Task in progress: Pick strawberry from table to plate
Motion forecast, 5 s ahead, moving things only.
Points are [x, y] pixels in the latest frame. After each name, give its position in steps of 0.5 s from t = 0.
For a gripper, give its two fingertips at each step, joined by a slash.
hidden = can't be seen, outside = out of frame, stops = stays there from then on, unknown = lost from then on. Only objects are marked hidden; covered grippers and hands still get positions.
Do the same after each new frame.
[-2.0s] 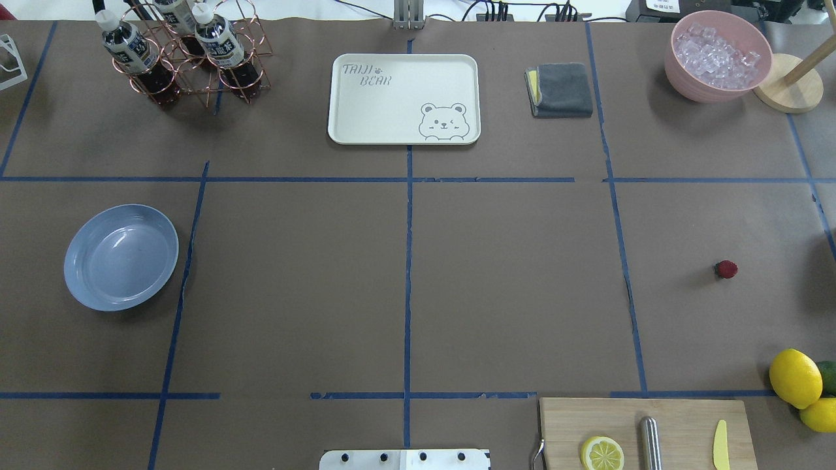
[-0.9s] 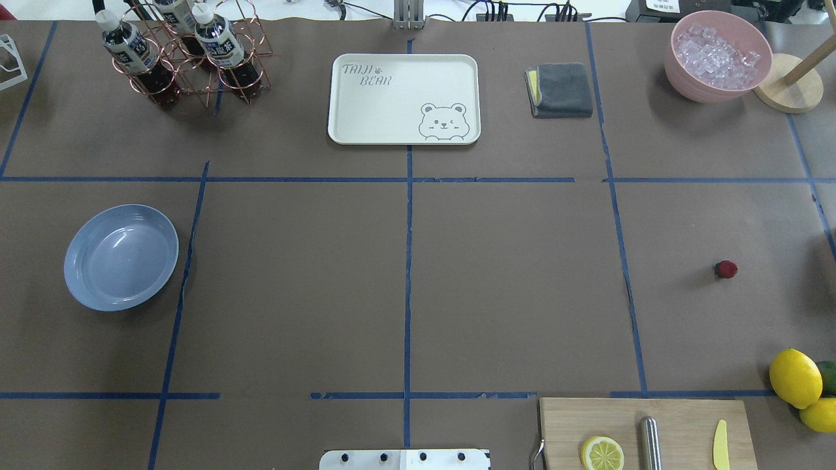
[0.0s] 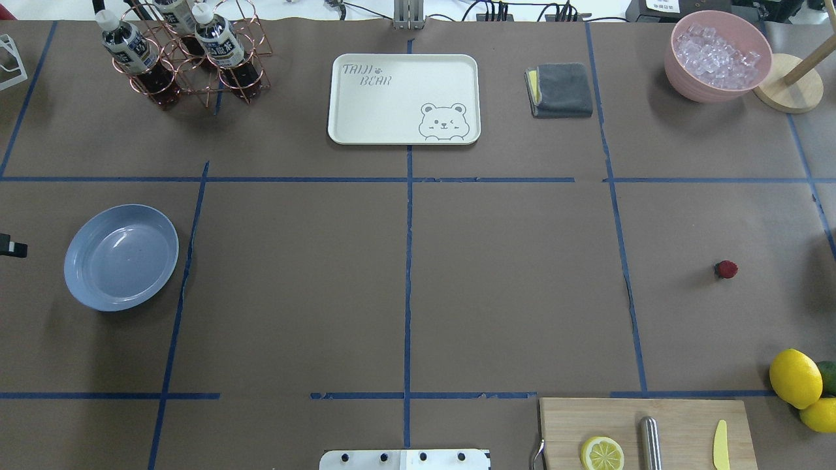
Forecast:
blue plate: [121, 257] [121, 257] [121, 257] [122, 259] [123, 261] [123, 235] [149, 206] [280, 177] [388, 233] [398, 250] [407, 267]
robot's left gripper: [1, 261]/[45, 256] [43, 261]/[82, 255] [53, 261]/[84, 257] [63, 269]/[87, 266] [74, 269]/[79, 268] [56, 258]/[60, 258] [82, 203]/[85, 202] [221, 196]/[223, 195] [341, 264]/[343, 262] [356, 292]/[362, 288] [306, 274]/[343, 249]

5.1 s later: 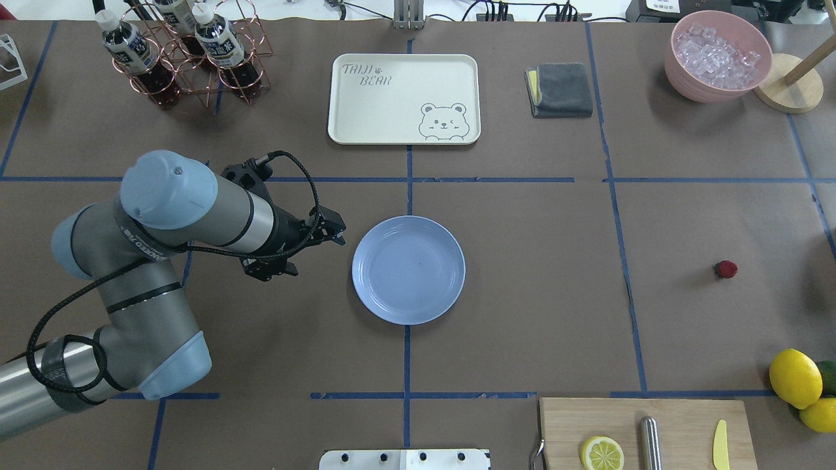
red strawberry: [726, 269] [726, 269] [726, 269] [726, 269] [726, 269] [726, 269] [726, 269] [724, 269] [655, 258] [563, 242] [482, 244]
robot's left gripper: [297, 269]/[339, 243] [246, 219]/[296, 197] [187, 165]/[241, 147] [170, 158]/[226, 142] [169, 159]/[225, 143] [169, 159]/[225, 143] [170, 159]/[225, 143] [169, 158]/[225, 143] [160, 153]/[216, 137] [111, 146]/[170, 141] [50, 139]/[111, 145]
robot's right gripper: outside [791, 173]/outside [707, 218]/[752, 219] [708, 255]/[753, 254] [703, 264]/[744, 261] [708, 266]/[736, 264] [710, 267]/[738, 265] [714, 267]/[733, 266] [691, 252]/[706, 250] [582, 217]/[599, 217] [458, 243]/[475, 244]

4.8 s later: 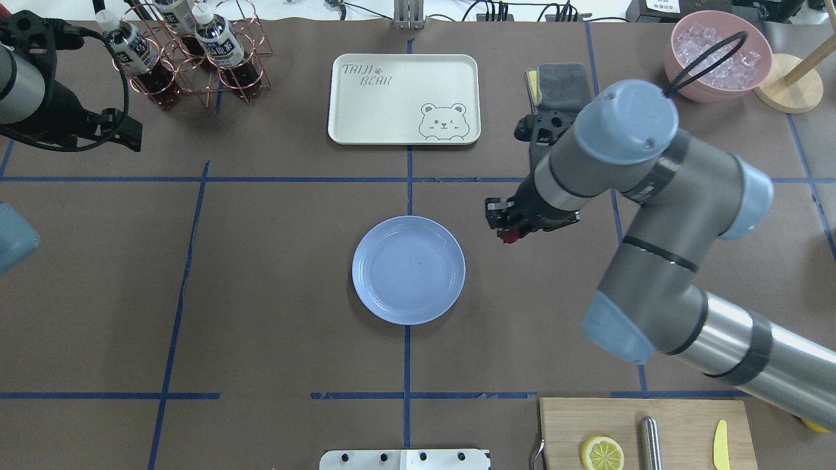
red strawberry: [509, 234] [445, 258] [414, 269] stops
robot's left gripper: [75, 143]/[135, 145] [29, 136]/[91, 145] [20, 131]/[82, 140] [18, 131]/[81, 140] [15, 133]/[77, 141] outside/[1, 134] outside outside outside outside outside
robot's right gripper: [502, 230]/[520, 231] [425, 259]/[442, 259] [403, 269]/[419, 269] [392, 269]/[425, 269] [396, 230]/[447, 233] [513, 185]/[567, 187] [703, 164]/[753, 158] outside outside outside outside

